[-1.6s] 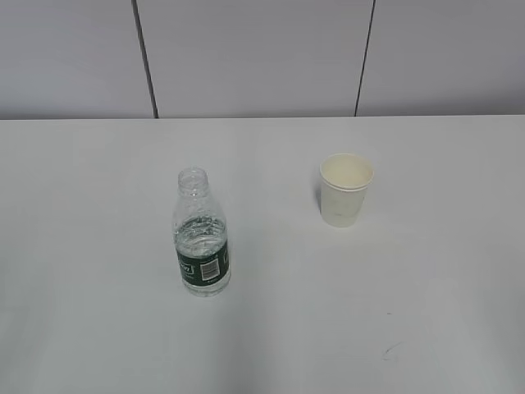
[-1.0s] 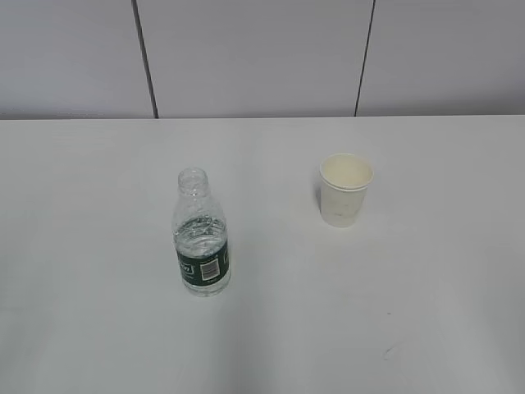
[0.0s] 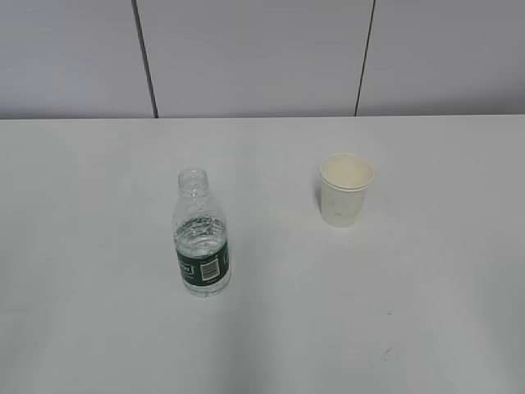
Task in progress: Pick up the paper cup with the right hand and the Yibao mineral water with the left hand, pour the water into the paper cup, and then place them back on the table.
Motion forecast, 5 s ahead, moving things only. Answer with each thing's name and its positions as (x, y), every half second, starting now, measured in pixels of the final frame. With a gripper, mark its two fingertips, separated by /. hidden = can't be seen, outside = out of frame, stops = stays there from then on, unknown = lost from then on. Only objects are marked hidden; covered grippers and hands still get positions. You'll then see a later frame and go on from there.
white paper cup: (345, 190) (345, 190) (345, 190) (345, 190) (345, 190) (345, 190) (345, 190) (345, 190) (338, 185) stops
robot's left gripper: outside outside outside outside (28, 176)/(70, 186) (96, 274)/(126, 293) (134, 273)/(159, 294) (143, 261)/(167, 281) (146, 263)/(170, 284) (151, 266)/(173, 288) (151, 267)/(173, 288)
robot's right gripper: outside outside outside (496, 158)/outside (416, 201)/(459, 181) (394, 233)/(432, 212) (370, 235)/(403, 211) (341, 216)/(370, 196) (325, 204)/(351, 184) (323, 196)/(349, 177) (323, 204)/(350, 186)

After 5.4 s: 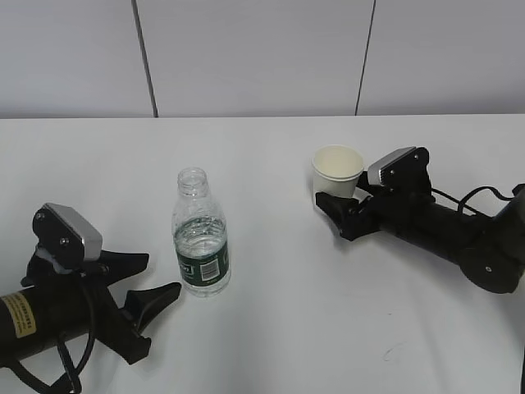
clear water bottle with green label: (201, 236) (201, 236) (201, 236) (201, 236) (201, 236) (201, 236) (201, 235) (196, 227) (189, 210) (189, 168) (196, 142)
white paper cup: (336, 181) (336, 181) (333, 182) (333, 182) (334, 180) (335, 178) (335, 178) (334, 177) (323, 174) (295, 195) (277, 208)
robot's left gripper: (151, 267)/(173, 288) (152, 267)/(173, 289) (152, 267)/(173, 289) (153, 268)/(174, 290) (174, 245)/(200, 272) (204, 241)/(230, 269) (204, 248)/(226, 270) (200, 240)/(219, 258) (188, 214)/(208, 234) (188, 168)/(208, 189) (197, 128)/(217, 150)
robot's right gripper: (322, 199)/(351, 179) (315, 207)/(342, 190) (316, 204)/(340, 188) (316, 202)/(338, 187) (318, 202)/(339, 186) (318, 202)/(339, 186) (318, 201)/(339, 185) (318, 202)/(339, 186) (306, 201)/(326, 183) (280, 222)/(297, 199) (266, 236)/(281, 212)

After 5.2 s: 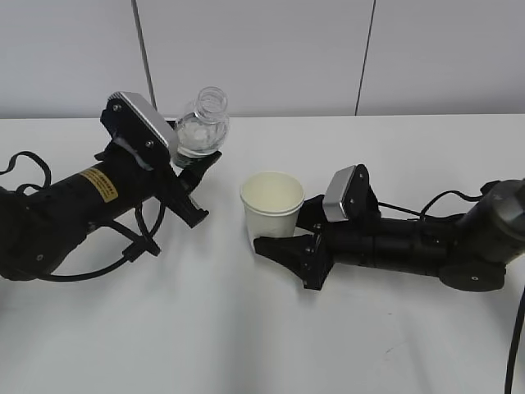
clear water bottle with green label: (198, 134) (196, 139) (195, 143) (196, 141) (196, 143) (196, 144) (195, 145) (195, 142) (196, 139) (194, 139) (188, 142)
white paper cup: (272, 213) (260, 220) (251, 224) (250, 223) (249, 224) (250, 225) (250, 231) (250, 235) (251, 235) (251, 227) (253, 214)
robot's left gripper: (197, 128)/(216, 150) (196, 133)/(213, 156) (193, 127)/(207, 152) (188, 116)/(199, 141) (189, 115)/(197, 140) (186, 113)/(192, 138) (184, 112)/(187, 136) (182, 105)/(185, 129) (182, 104)/(184, 128) (180, 105)/(186, 129) (177, 140)/(195, 157)
robot's right gripper: (260, 243)/(273, 217) (248, 253)/(256, 226) (245, 259)/(251, 230) (245, 259)/(250, 230) (245, 257)/(251, 229) (248, 260)/(254, 231) (249, 266)/(253, 237) (248, 269)/(251, 239) (250, 271)/(254, 241) (248, 255)/(255, 227) (248, 250)/(255, 223)

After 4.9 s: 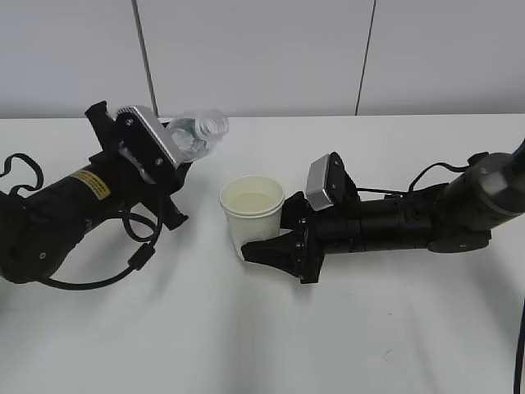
clear water bottle with green label: (189, 140) (185, 147) (188, 198) (191, 213) (194, 199) (196, 192) (197, 189) (186, 195) (179, 199) (177, 201) (173, 197)
white paper cup: (253, 218) (256, 203) (282, 180) (291, 175) (313, 188) (323, 190) (328, 190) (331, 190) stops
robot's left gripper: (177, 131)/(193, 153) (189, 162)/(209, 174) (191, 207)/(207, 223) (199, 226)/(214, 243) (197, 203)/(213, 218) (201, 203)/(219, 219) (200, 204)/(219, 222) (192, 208)/(212, 225) (173, 215)/(199, 235) (143, 216)/(177, 236) (92, 206)/(130, 219)
robot's right gripper: (248, 250)/(255, 223) (249, 233)/(260, 207) (273, 200)/(292, 181) (279, 197)/(300, 181) (299, 217)/(322, 199) (310, 213)/(334, 197) (309, 213)/(340, 194) (320, 221)/(353, 205) (326, 232)/(360, 216) (330, 236)/(363, 220) (373, 219)/(408, 210)

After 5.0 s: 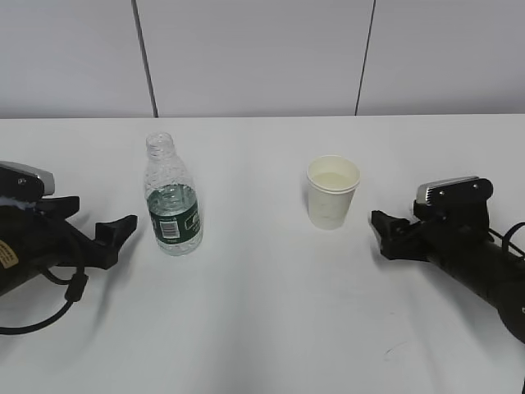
robot's left gripper: (89, 205)/(127, 218) (74, 203)/(111, 214) (58, 195)/(96, 203) (45, 199)/(84, 205) (22, 213)/(64, 219) outside/(36, 257) outside/(24, 203) outside outside outside outside
robot's right gripper: (377, 218)/(412, 209) (388, 207)/(423, 200) (397, 195)/(434, 187) (418, 194)/(457, 186) (456, 190)/(499, 181) (430, 144)/(471, 142) (452, 117)/(496, 108) (500, 116)/outside outside outside outside

